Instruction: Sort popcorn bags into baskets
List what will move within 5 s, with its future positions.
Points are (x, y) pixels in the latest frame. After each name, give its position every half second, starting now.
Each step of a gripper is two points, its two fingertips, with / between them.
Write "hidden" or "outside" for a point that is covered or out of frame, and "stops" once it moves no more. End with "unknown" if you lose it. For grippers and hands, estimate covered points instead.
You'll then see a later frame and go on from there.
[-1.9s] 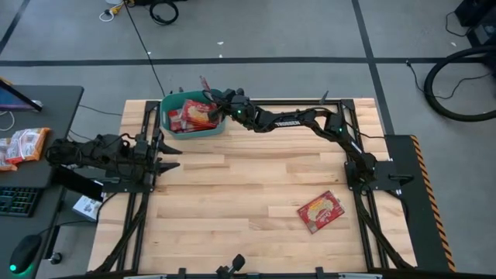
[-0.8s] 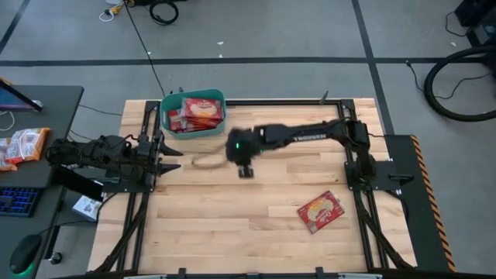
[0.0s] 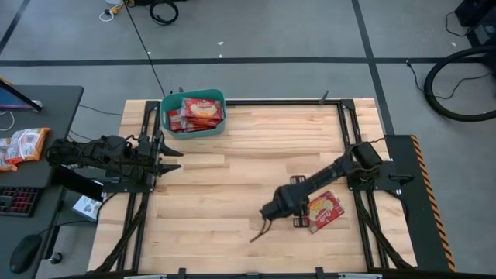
red popcorn bag: (321, 212) (321, 212) (321, 212) (304, 207) (282, 202) (255, 186) (231, 152) (208, 124) (197, 110) stops
robot's right gripper: (305, 209)/(305, 199) (329, 222)/(328, 211) (329, 229)/(326, 219) (326, 223)/(325, 220) (303, 220)/(303, 219) (262, 196)/(262, 196) (232, 166)/(232, 165) (217, 133)/(217, 132) (197, 116)/(198, 115) (201, 117)/(202, 115) (205, 118)/(207, 111)

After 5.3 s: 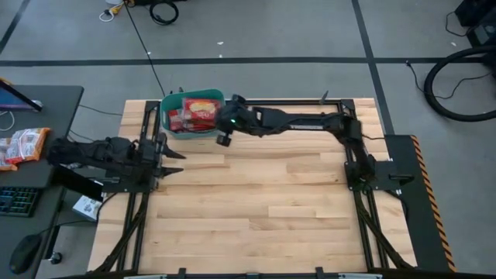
robot's right gripper: (217, 121)/(219, 116) (250, 142)/(252, 139) (278, 145)/(279, 143) (294, 151)/(294, 150) (306, 153)/(305, 152) (309, 145)/(310, 143) stops

